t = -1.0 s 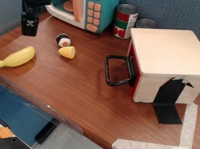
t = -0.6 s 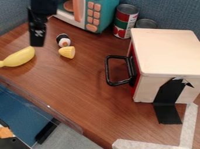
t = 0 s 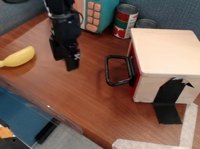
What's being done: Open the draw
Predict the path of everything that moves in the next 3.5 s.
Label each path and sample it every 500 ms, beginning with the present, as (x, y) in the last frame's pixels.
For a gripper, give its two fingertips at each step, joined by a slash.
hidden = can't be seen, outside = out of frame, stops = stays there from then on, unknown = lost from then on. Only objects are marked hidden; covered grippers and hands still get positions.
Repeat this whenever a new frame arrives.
wooden drawer with red front and black handle: (154, 67) (154, 67) (154, 67) (154, 67) (154, 67) (149, 67) (128, 67) (115, 66)
red toy fruit half: hidden hidden hidden hidden hidden hidden (127, 55) (115, 54)
black robot gripper: (72, 70)/(58, 60) (91, 74)/(74, 67) (103, 76)/(84, 71) (115, 78)/(95, 74) (115, 79)/(101, 77) (106, 78)/(99, 78) (83, 77)/(77, 77) (71, 77)/(64, 76)

